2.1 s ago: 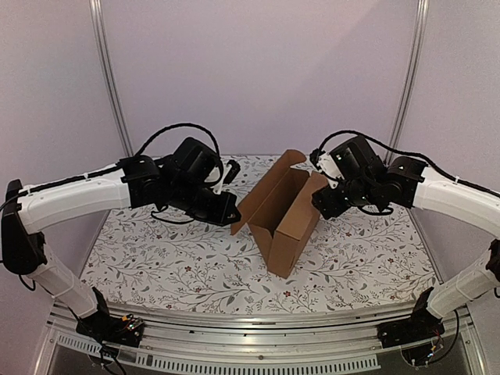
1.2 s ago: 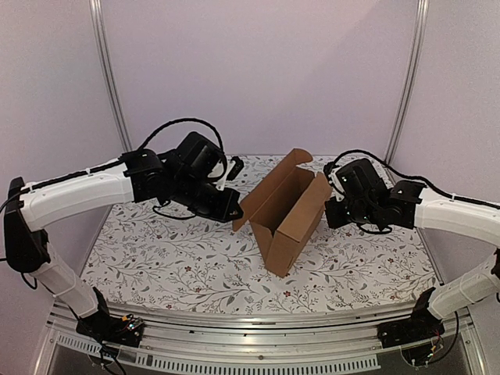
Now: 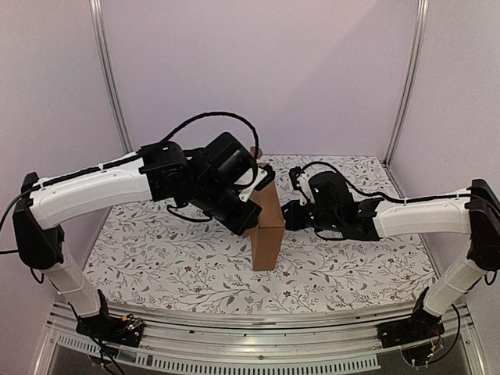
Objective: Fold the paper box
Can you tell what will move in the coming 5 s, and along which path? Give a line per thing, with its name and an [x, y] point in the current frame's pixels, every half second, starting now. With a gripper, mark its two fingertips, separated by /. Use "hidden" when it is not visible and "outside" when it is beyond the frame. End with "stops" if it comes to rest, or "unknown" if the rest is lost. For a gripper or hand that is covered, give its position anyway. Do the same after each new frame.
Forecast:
brown cardboard box: [262, 212] [262, 214] [263, 214] [241, 220] [234, 220] stops
robot's left gripper: [255, 224]/[256, 225] [273, 226]/[275, 228] [275, 229]/[276, 231] [244, 235]/[247, 238] [216, 229]/[236, 244] [193, 232]/[223, 253] [196, 257]/[223, 282] [207, 254]/[239, 275] [208, 251]/[241, 270] [214, 253]/[248, 270] [218, 248]/[252, 263]
robot's right gripper: [278, 211]/[279, 211] [282, 234]/[282, 234] [283, 237]/[284, 237] [262, 239]/[264, 239] [253, 241]/[257, 240] [251, 239]/[255, 237] [253, 237]/[257, 235] [254, 236]/[259, 233] [254, 236]/[259, 233] [257, 233]/[263, 230] [254, 235]/[259, 232]

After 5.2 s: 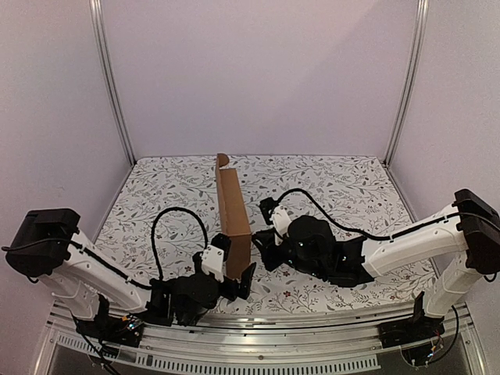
brown cardboard box: [233, 218] [231, 215] [231, 209] [231, 204] [232, 198] [234, 191] [234, 191] [231, 191] [228, 191] [227, 191] [229, 201]
robot's left gripper: [220, 249]/[254, 263] [218, 244]/[253, 256] [217, 242]/[251, 251] [219, 237]/[245, 242] [222, 237]/[237, 240] [199, 226]/[229, 232] [179, 219]/[211, 222] [170, 222]/[201, 225] [169, 225]/[199, 228] stops
robot's right gripper: [252, 237]/[256, 234] [246, 243]/[249, 241] [245, 243]/[248, 241] [263, 238]/[267, 236] [275, 235]/[280, 232] [271, 229]/[301, 213] [266, 215]/[289, 200] [257, 205]/[277, 191] [255, 205]/[271, 191] [256, 202]/[266, 193] [257, 213]/[268, 203]

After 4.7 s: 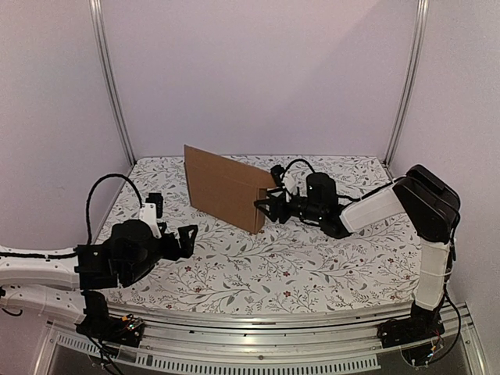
brown cardboard box: [227, 191] [230, 210] [250, 221] [254, 223] [254, 223] [255, 223] [255, 223] [258, 221] [251, 220] stops
robot's left gripper: [166, 225]/[196, 227] [168, 227]/[199, 230] [191, 221]/[218, 224] [211, 217]/[234, 219] [214, 216]/[236, 217] [214, 217]/[235, 218] [211, 218]/[231, 219] [222, 211]/[240, 212] [230, 214]/[246, 216] [229, 214]/[244, 215] [210, 211]/[230, 213]
robot's right gripper: [256, 203]/[266, 194] [256, 229]/[270, 218] [264, 249]/[284, 241] [260, 252]/[290, 243] [254, 266]/[290, 247] [299, 216]/[337, 196] [305, 217]/[335, 206] [281, 245]/[296, 240] [258, 256]/[271, 251] [257, 253]/[272, 249] [262, 242]/[279, 236]

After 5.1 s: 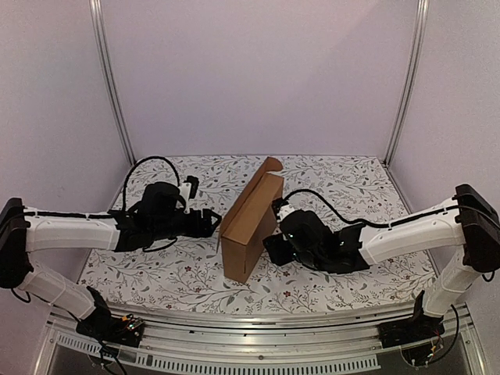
brown cardboard box: [250, 221] [250, 221] [250, 221] [251, 221] [255, 219] [257, 218] [264, 223] [273, 234] [279, 245] stops
robot's left gripper: [200, 217]/[220, 219] [185, 250]/[210, 256] [200, 253]/[229, 269] [216, 250]/[246, 266] [225, 243]/[257, 258] [232, 240]/[261, 252] [235, 244]/[255, 256] [238, 246]/[250, 264] [237, 253]/[243, 273] stops
robot's right gripper: [264, 242]/[282, 236] [273, 233]/[294, 225] [281, 234]/[303, 227] [284, 234]/[305, 226] [284, 234]/[305, 226] [283, 235]/[304, 227] [288, 231]/[310, 223] [309, 222]/[329, 208] [335, 193]/[353, 184] [335, 206]/[349, 197] [332, 201]/[340, 195]

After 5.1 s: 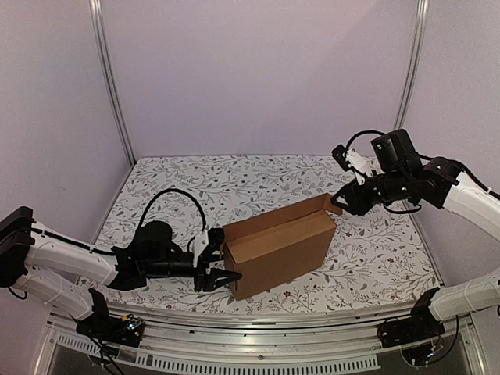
robot's right gripper: [332, 201]/[340, 195] [334, 203]/[336, 200] [331, 204]/[331, 204] [330, 206]/[330, 206] [332, 211]/[333, 211] [337, 226]/[341, 224] [331, 198]/[345, 190] [325, 204]/[334, 197] [327, 203]/[328, 202] stops

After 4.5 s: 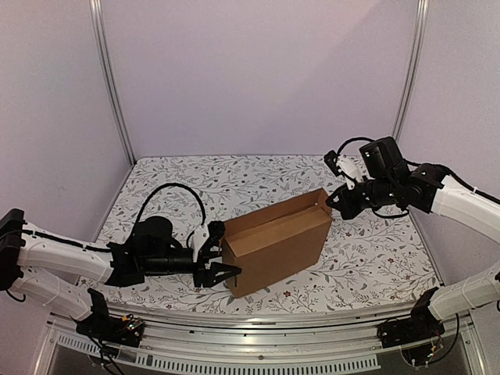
robot's left gripper: [234, 251]/[240, 270] [234, 251]/[240, 270] [234, 252]/[239, 271] [228, 249]/[234, 268] [206, 242]/[223, 268] [183, 228]/[203, 248] [186, 226]/[204, 242] [198, 231]/[211, 240] [205, 245]/[218, 251] [208, 254]/[222, 259] [216, 255]/[224, 258]
robot's right gripper: [327, 203]/[327, 203] [327, 206]/[328, 206] [328, 210]/[328, 210] [327, 212]/[328, 211] stops

